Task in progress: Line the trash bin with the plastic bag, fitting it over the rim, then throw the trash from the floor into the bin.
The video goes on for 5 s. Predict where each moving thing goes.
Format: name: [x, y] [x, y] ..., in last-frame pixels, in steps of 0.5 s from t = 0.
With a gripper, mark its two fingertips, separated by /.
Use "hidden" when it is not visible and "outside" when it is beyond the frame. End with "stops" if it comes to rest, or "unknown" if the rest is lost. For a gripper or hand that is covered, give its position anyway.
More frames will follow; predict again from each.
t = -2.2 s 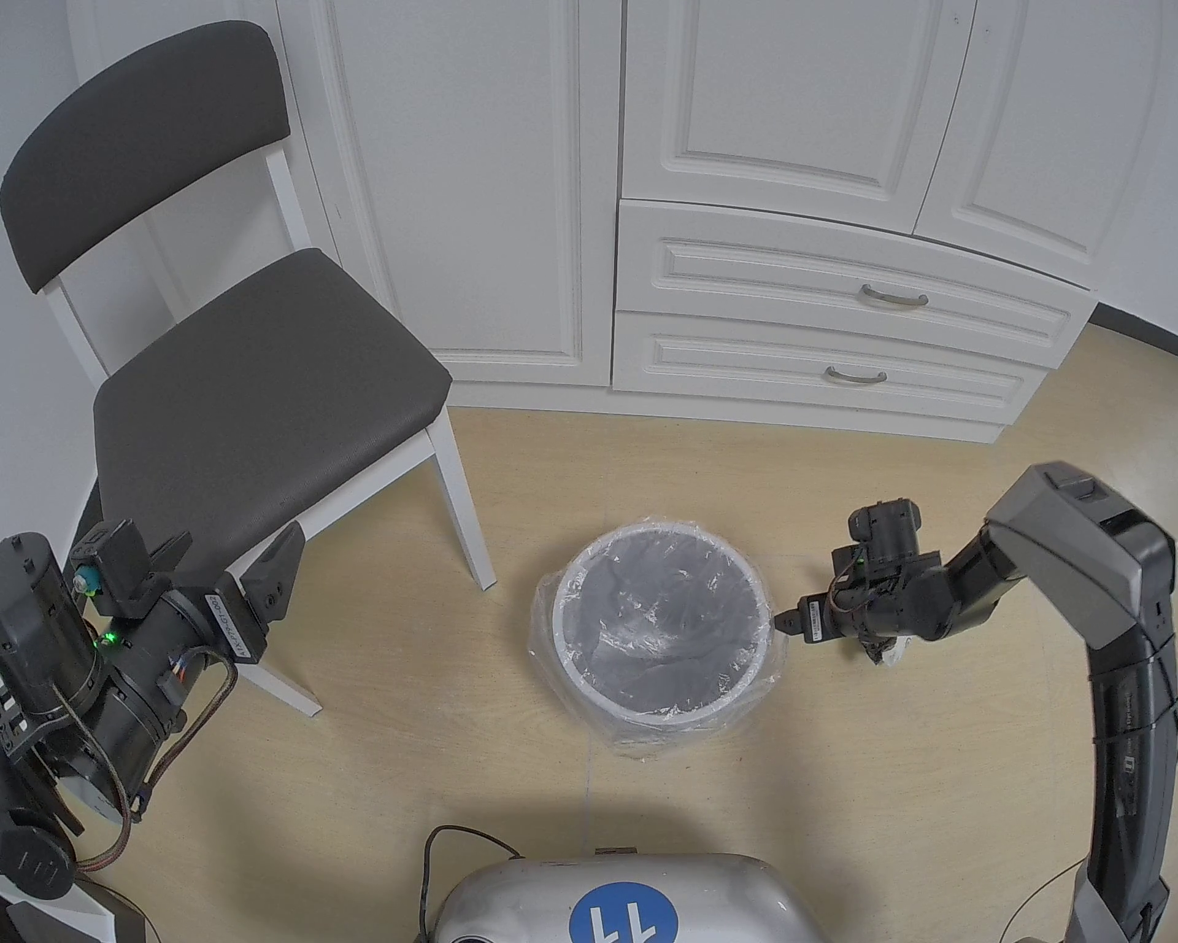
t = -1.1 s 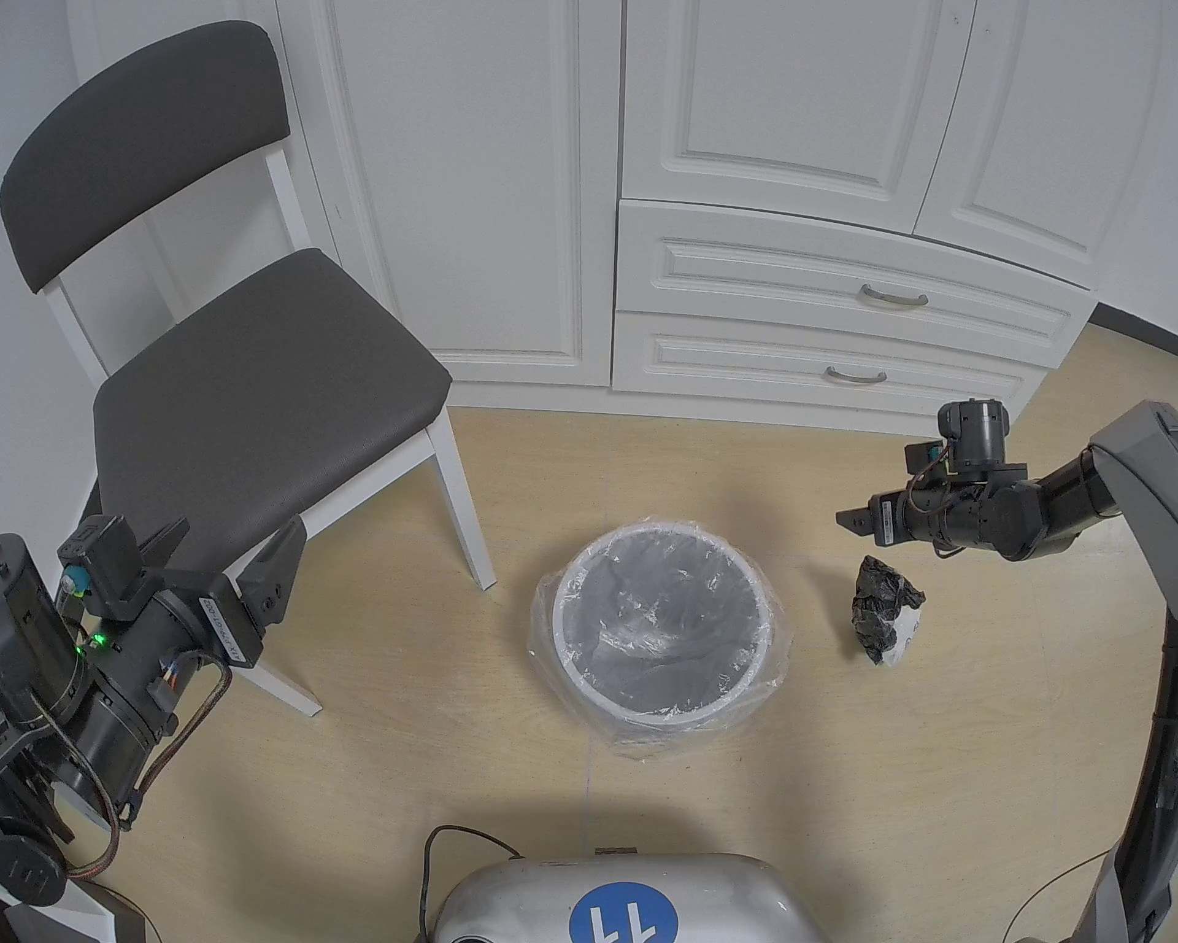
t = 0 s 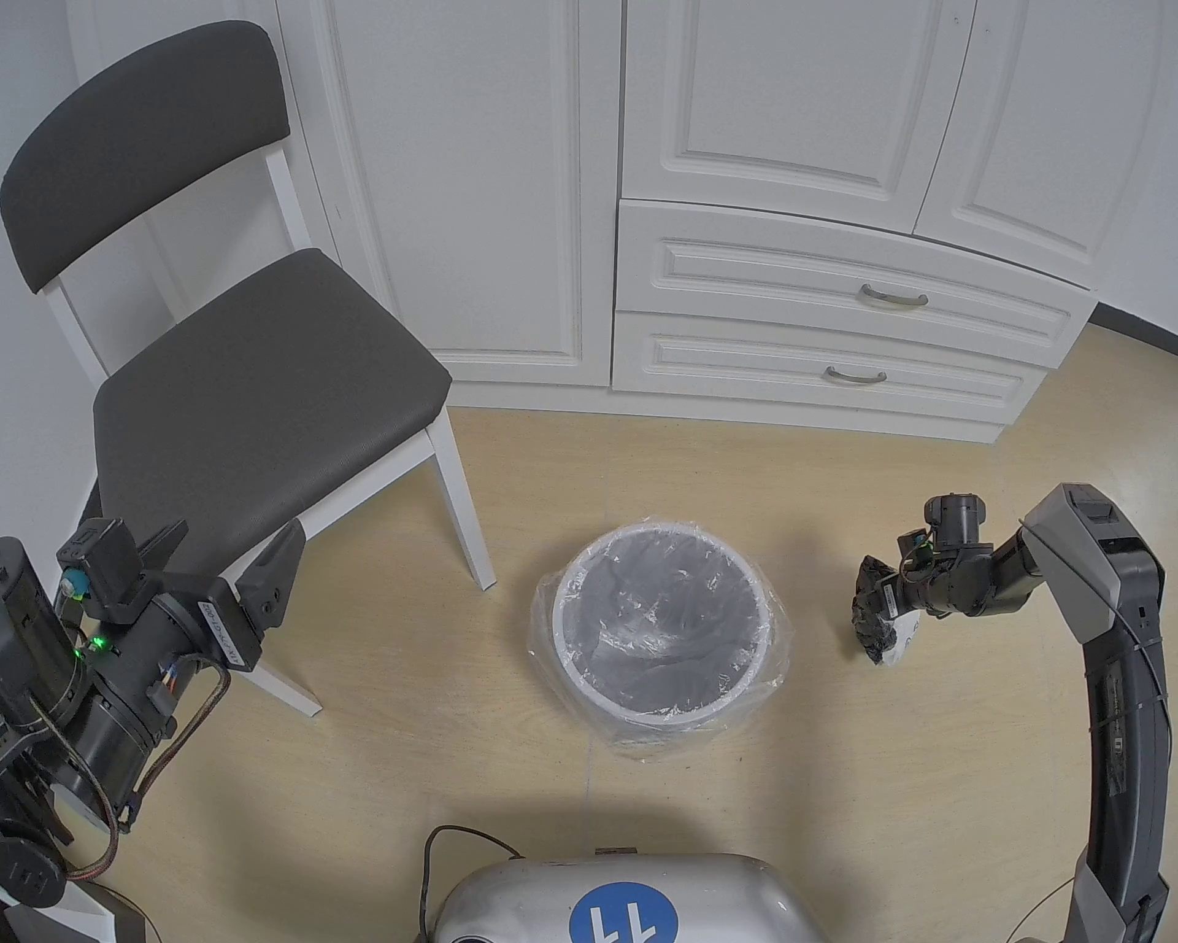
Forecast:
crumpled black and white plastic trash: [885, 610] [883, 620] [889, 641] [893, 654] [902, 645] [900, 593] [892, 513] [853, 455] [738, 478] [671, 519] [664, 551]
robot's left gripper: [184, 526]/[295, 527] [183, 525]/[294, 526] [182, 524]/[292, 524] [179, 519]/[289, 518] [175, 511]/[285, 509] [173, 508]/[284, 509] [170, 504]/[282, 506] [130, 482]/[244, 489] [75, 461]/[186, 475] [46, 448]/[154, 459] [46, 450]/[155, 461]
robot's right gripper: [864, 598]/[919, 574] [865, 617]/[919, 595] [864, 645]/[917, 627] [865, 664]/[910, 651] [886, 646]/[891, 645] [911, 598]/[916, 597] [920, 490]/[926, 488] [839, 438]/[846, 437] [706, 460]/[713, 461] [650, 505]/[657, 509] [659, 546]/[665, 549]

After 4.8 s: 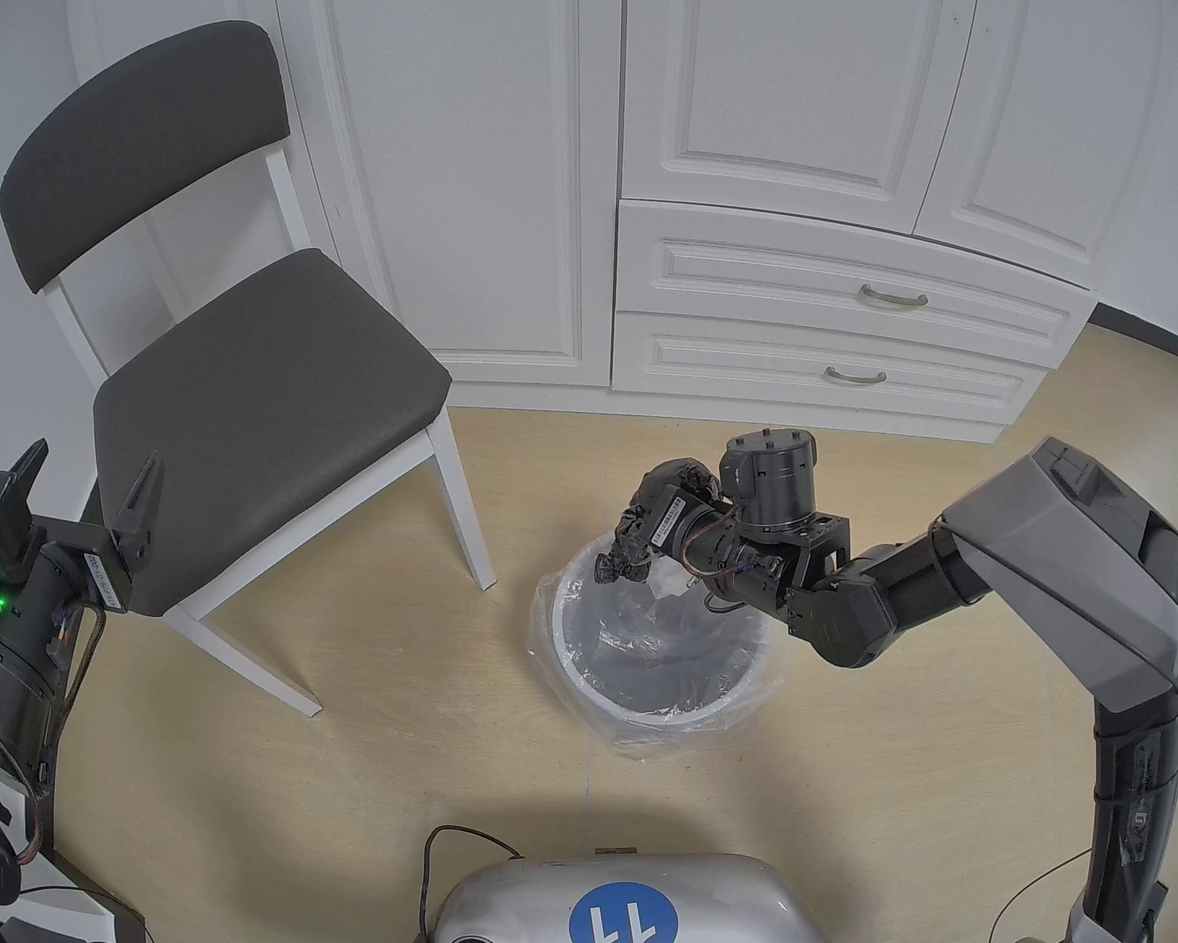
crumpled black and white plastic trash: [663, 527] [667, 586] [669, 635] [664, 640] [659, 645] [655, 634] [652, 624] [655, 641] [648, 630] [654, 631] [660, 632]
robot's left gripper: [44, 448]/[153, 459] [47, 449]/[156, 461] [47, 449]/[156, 460] [48, 449]/[156, 460] [50, 453]/[159, 465] [58, 459]/[168, 475] [63, 462]/[173, 479] stops
robot's right gripper: [649, 517]/[656, 521] [660, 573]/[667, 576] [656, 632]/[663, 634] [644, 628]/[651, 630] [636, 638]/[642, 640] [627, 603]/[634, 604] [633, 613]/[639, 614] [635, 638]/[641, 639] [630, 624]/[637, 626] [638, 616]/[644, 618] [646, 626]/[653, 628]

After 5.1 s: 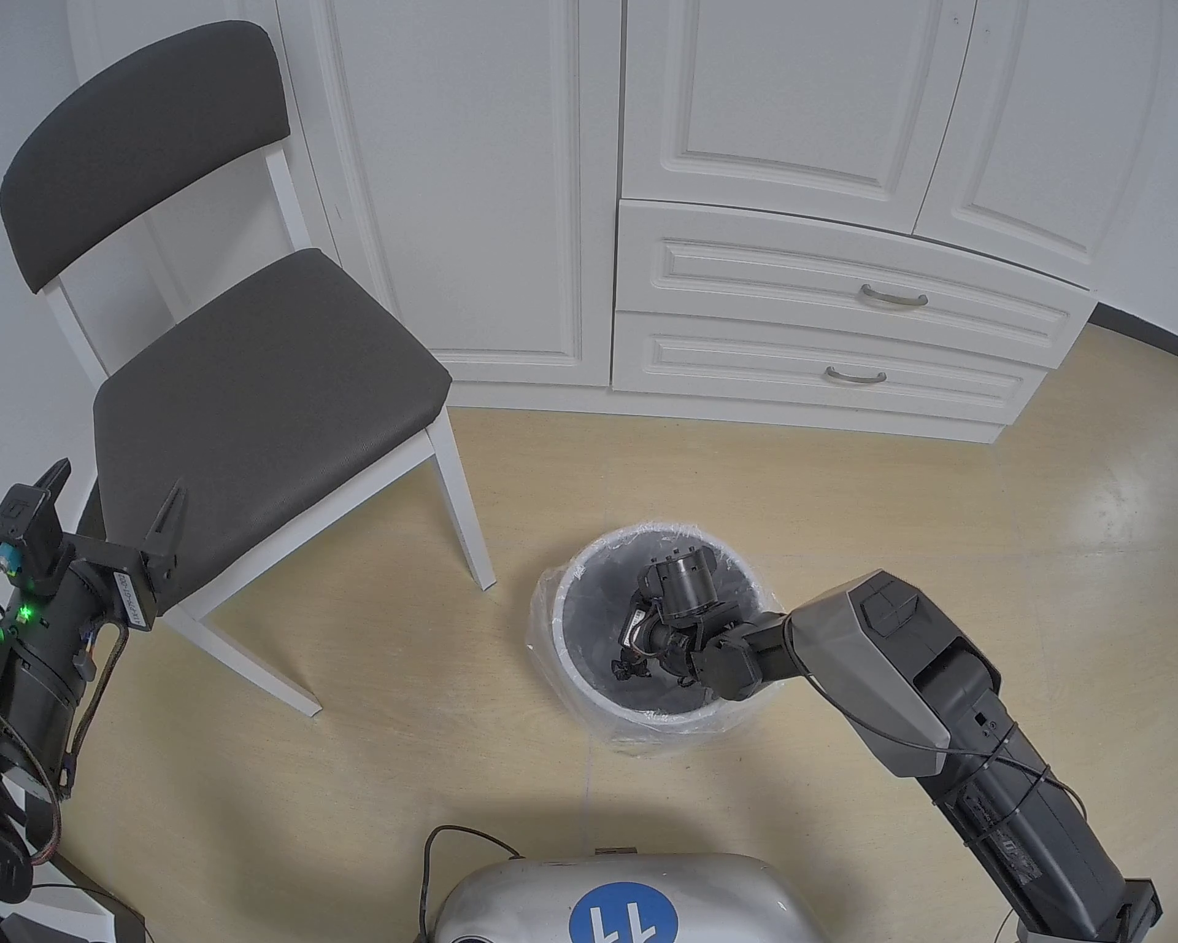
robot's left gripper: [67, 468]/[178, 486] [68, 468]/[178, 487] [68, 468]/[178, 487] [67, 467]/[178, 486] [67, 468]/[178, 487] [74, 475]/[184, 495] [90, 490]/[201, 514] [109, 485]/[220, 502] [171, 408]/[277, 391] [229, 397]/[328, 381] [181, 405]/[282, 391]
robot's right gripper: [645, 626]/[652, 628] [611, 610]/[679, 633] [609, 591]/[679, 615] [596, 577]/[674, 595] [613, 580]/[700, 584] [666, 546]/[756, 531] [760, 467]/[850, 449] [820, 415]/[911, 411] [843, 463]/[926, 470] [839, 449]/[921, 457] [923, 411]/[1006, 427]

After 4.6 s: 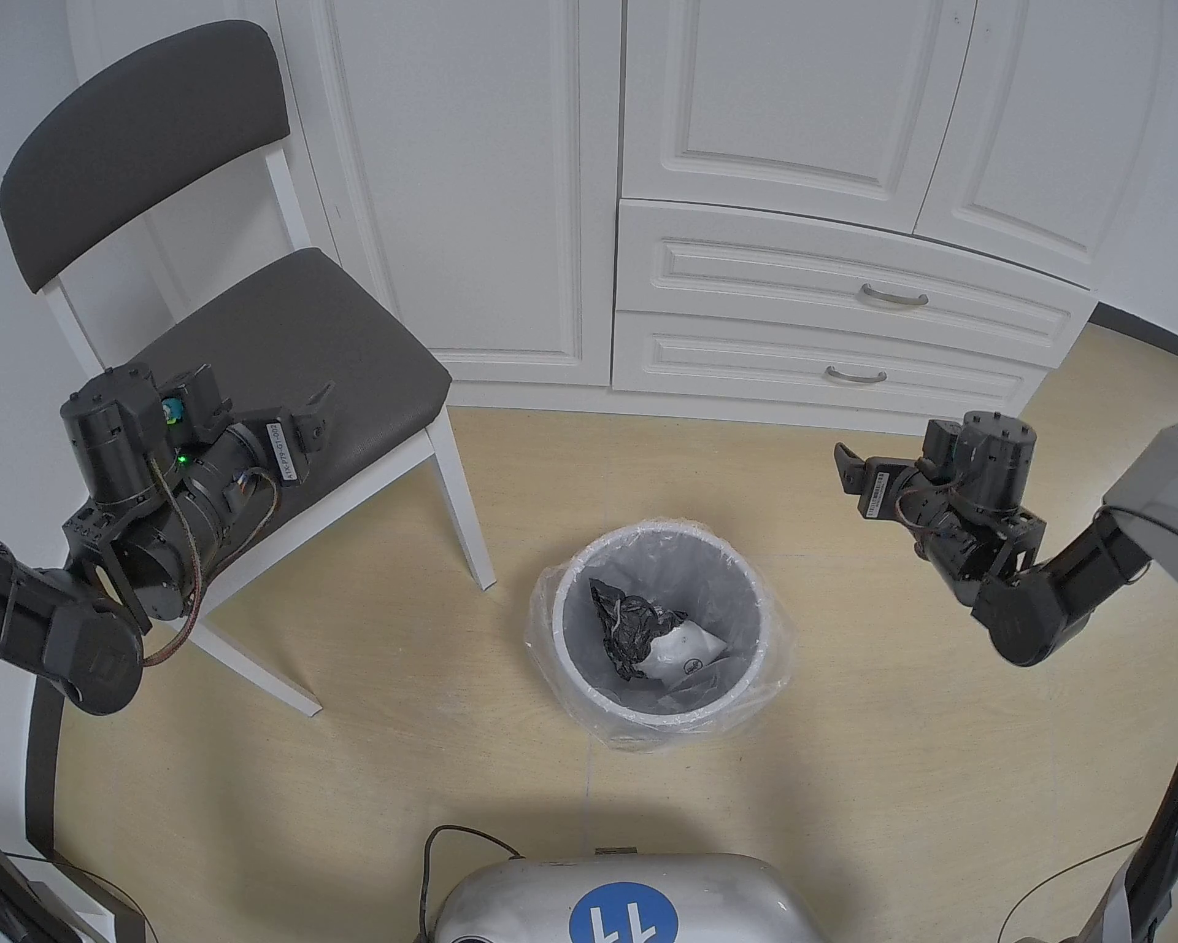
robot's left gripper: [230, 403]/[329, 389] [155, 400]/[255, 383] [49, 386]/[138, 354] outside/[46, 315] outside outside outside outside outside outside outside
robot's right gripper: [843, 448]/[925, 455] [954, 403]/[1036, 422] [1101, 365]/[1169, 397] outside outside outside outside outside outside outside outside

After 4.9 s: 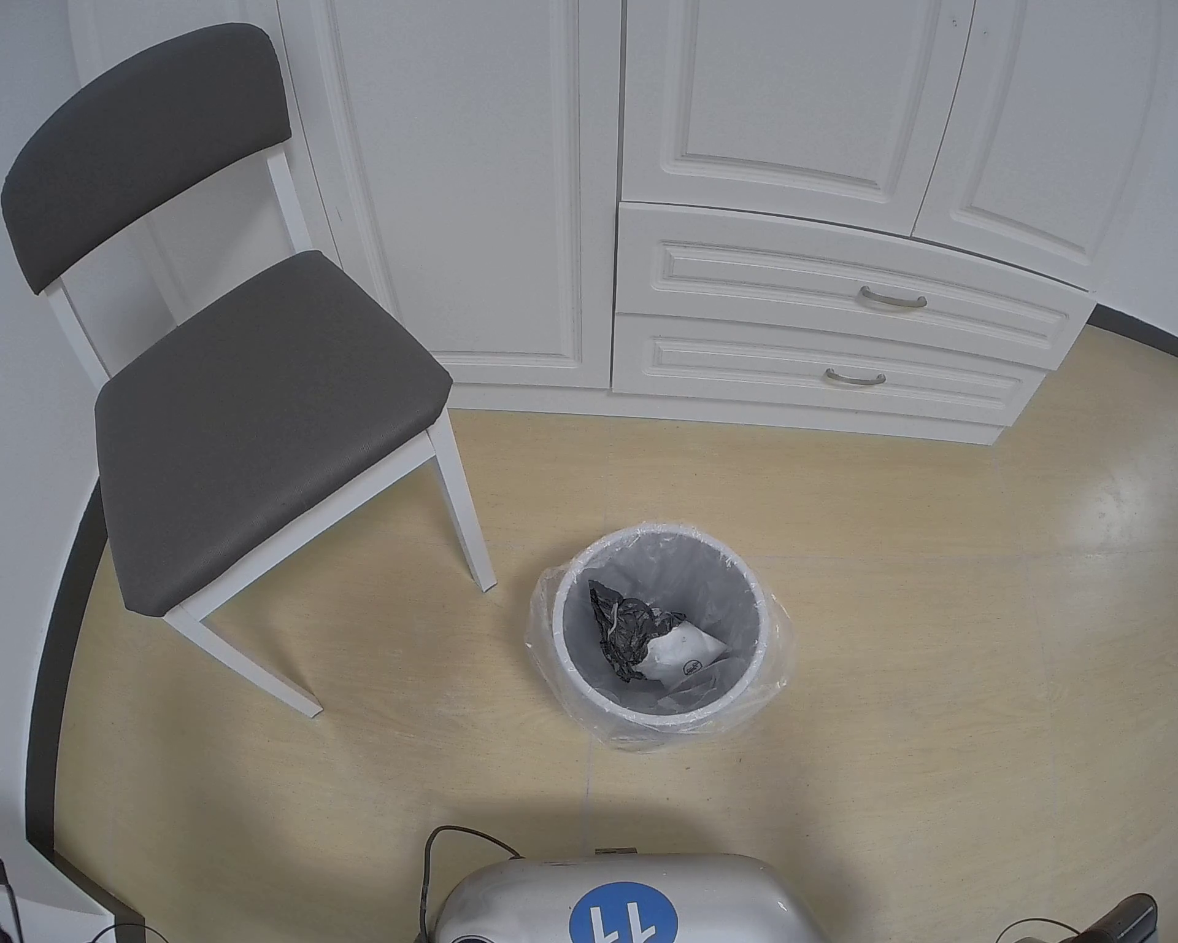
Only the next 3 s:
robot's left gripper: outside outside/[57, 775] [17, 772]/[101, 805] [16, 771]/[99, 803] [55, 794]/[141, 838] stops
robot's right gripper: outside outside outside [1163, 735]/outside [1109, 789]/outside [1104, 794]/[1168, 752] [1089, 811]/[1156, 762]

